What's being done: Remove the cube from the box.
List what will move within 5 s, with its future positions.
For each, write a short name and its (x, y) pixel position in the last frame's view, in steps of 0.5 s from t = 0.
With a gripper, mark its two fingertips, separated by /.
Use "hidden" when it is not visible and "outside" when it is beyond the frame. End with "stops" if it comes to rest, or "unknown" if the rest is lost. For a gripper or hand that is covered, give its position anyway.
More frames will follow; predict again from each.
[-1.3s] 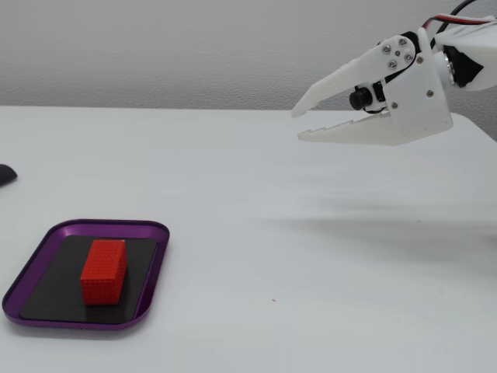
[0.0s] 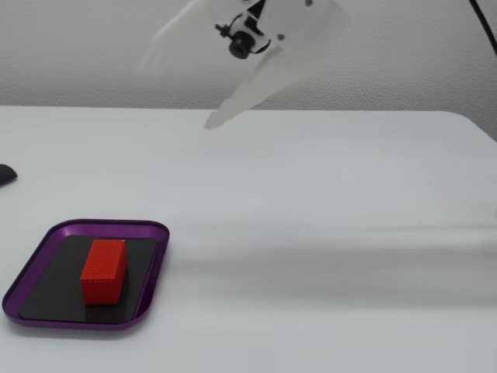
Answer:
red block: (104, 272) (104, 272) (104, 272) (108, 246) (119, 181) (129, 117) (177, 124) (268, 225) (283, 259) (241, 264) (212, 259)
white robot gripper: (141, 72)/(207, 126) (107, 125)/(179, 174) (74, 179)/(152, 222) (61, 192)/(138, 232) (80, 145)/(142, 183) (100, 97)/(146, 134) (153, 115)/(194, 143) (243, 215)/(290, 227) (265, 243)/(308, 259) (248, 227)/(287, 251) (208, 136)/(249, 173)

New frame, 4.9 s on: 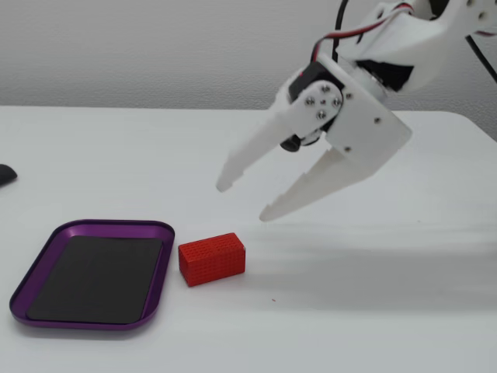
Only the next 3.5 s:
white robot gripper: (220, 189)/(262, 218) outside (304, 85)/(308, 104) (305, 107)/(308, 124) (306, 144)/(310, 158) (307, 151)/(310, 165) stops

